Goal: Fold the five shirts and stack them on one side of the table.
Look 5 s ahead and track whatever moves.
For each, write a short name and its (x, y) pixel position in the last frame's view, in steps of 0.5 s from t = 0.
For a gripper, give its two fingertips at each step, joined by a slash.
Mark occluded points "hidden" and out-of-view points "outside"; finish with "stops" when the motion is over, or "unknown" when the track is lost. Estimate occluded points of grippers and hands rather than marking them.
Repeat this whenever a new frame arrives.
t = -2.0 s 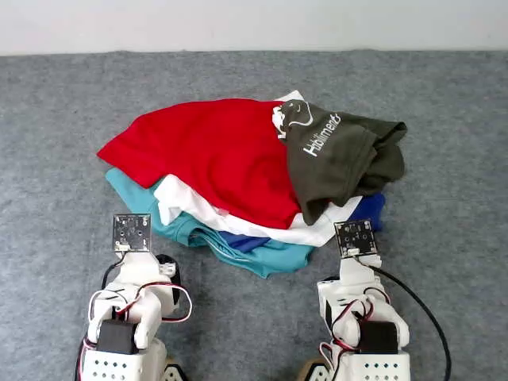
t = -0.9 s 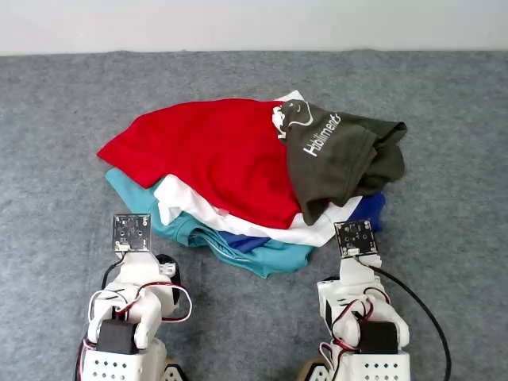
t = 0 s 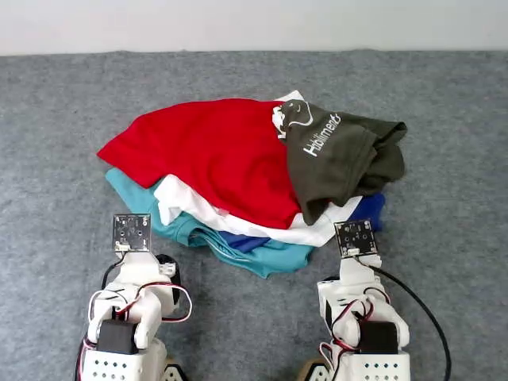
red shirt: (216, 157) (216, 157) (216, 157) (216, 157) (216, 157) (216, 157) (216, 157) (199, 156) (156, 152) (112, 148) (16, 203)
white shirt: (257, 189) (257, 189) (257, 189) (257, 189) (257, 189) (257, 189) (257, 189) (237, 186) (187, 178) (137, 170) (38, 189)
dark olive shirt: (340, 156) (340, 156) (340, 156) (340, 156) (340, 156) (340, 156) (340, 156) (329, 157) (302, 161) (274, 165) (264, 167)
left gripper: (159, 275)/(151, 275) (159, 275)/(151, 275) (165, 276)/(157, 275) (162, 280)/(149, 263) (166, 271)/(135, 232) (201, 248)/(152, 208) (237, 230)/(188, 190) (213, 217)/(176, 181) (138, 179)/(114, 156) (63, 141)/(51, 131) outside

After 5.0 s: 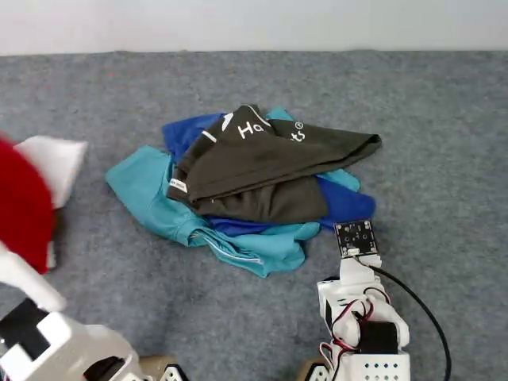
red shirt: (16, 203) (21, 211) (38, 206) (38, 206) (38, 206) (38, 206) (38, 206) (37, 213) (35, 222) stops
white shirt: (38, 189) (17, 222) (24, 238) stops
dark olive shirt: (264, 167) (264, 167) (264, 167) (264, 167) (264, 167) (216, 149) (156, 126) (92, 137) (50, 177) (52, 184) (51, 183)
royal blue shirt: (275, 183) (275, 183) (275, 183) (275, 183) (275, 183) (220, 186) (152, 190) (83, 196) (41, 211) (42, 227) (44, 237)
left gripper: outside outside (38, 146)/(2, 148) (133, 184)/(93, 167) (227, 223)/(185, 187) (186, 196)/(155, 168) (110, 153)/(94, 139) (65, 127)/(57, 122) outside outside (17, 167)/(2, 156)

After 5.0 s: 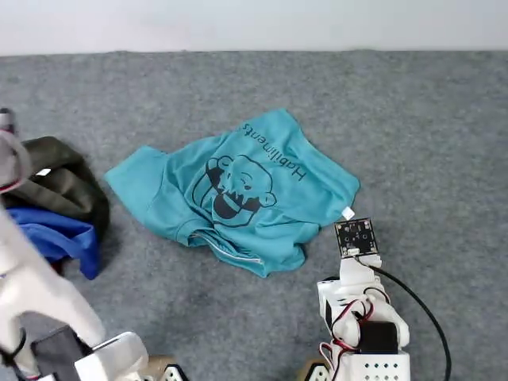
teal shirt: (238, 192) (238, 192) (238, 192) (237, 188) (237, 184) (237, 184) (237, 184) (237, 184) (237, 184) (237, 182) (237, 187)
left gripper: (17, 167)/(2, 156) (198, 219)/(171, 195) (213, 233)/(194, 211) (216, 195)/(202, 182) (219, 157)/(211, 152) (239, 213)/(223, 195) (257, 257)/(236, 229) (266, 257)/(248, 231) (266, 251)/(257, 241) (212, 233)/(204, 226) (155, 220)/(147, 215)

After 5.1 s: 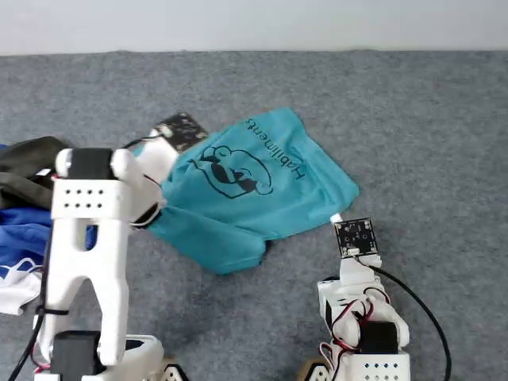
teal shirt: (237, 188) (237, 187) (237, 187) (237, 187) (237, 187) (237, 187) (237, 187) (237, 187) (235, 186) (229, 184) (225, 183)
left gripper: (144, 217)/(136, 213) (157, 209)/(145, 201) (184, 199)/(164, 185) (194, 196)/(169, 178) (190, 201)/(159, 179) (177, 220)/(142, 196) (193, 257)/(151, 226) (187, 256)/(154, 230) (177, 249)/(169, 243) (159, 249)/(151, 244) (145, 251)/(137, 246)

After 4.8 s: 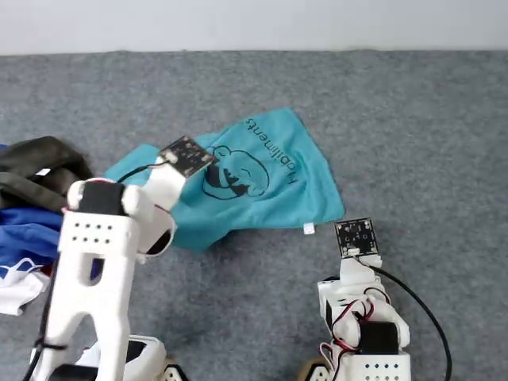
teal shirt: (225, 183) (223, 185) (221, 187) (219, 189) (219, 189) (219, 189) (219, 189) (219, 180) (220, 165) (222, 148) (227, 144)
left gripper: (148, 249)/(140, 244) (141, 253)/(133, 248) (134, 256)/(126, 251) (129, 259)/(121, 254) (129, 259)/(121, 254) (129, 259)/(121, 254) (129, 259)/(121, 254) (118, 222)/(110, 217) (101, 160)/(93, 157) (74, 107)/(65, 103) (17, 96)/(6, 90)
right gripper: (337, 284)/(344, 284) (340, 271)/(348, 271) (343, 258)/(352, 257) (343, 246)/(354, 242) (328, 237)/(349, 219) (317, 231)/(334, 215) (306, 226)/(318, 216) (316, 200)/(325, 192) (340, 159)/(348, 152) (373, 116)/(383, 108) (436, 85)/(455, 72)

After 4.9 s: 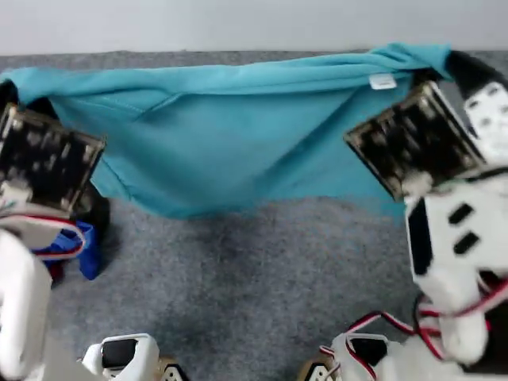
teal shirt: (227, 132) (227, 195) (229, 213) (234, 197) (236, 199) (238, 206) (240, 213) (240, 222) (240, 226) stops
left gripper: (21, 89)/(8, 83) (2, 124)/(0, 119) (119, 121)/(111, 117) (139, 97)/(131, 94) (142, 117)/(134, 113) (142, 147)/(134, 143) (141, 188)/(133, 184) (142, 263)/(134, 258) (148, 294)/(134, 281) (148, 238)/(124, 214) (155, 201)/(135, 177)
right gripper: (430, 71)/(448, 57) (459, 140)/(483, 130) (375, 164)/(383, 157) (353, 130)/(361, 124) (349, 139)/(357, 134) (349, 159)/(357, 154) (351, 181)/(358, 176) (358, 207)/(366, 202) (369, 218)/(380, 210) (361, 195)/(380, 178) (342, 176)/(363, 158)

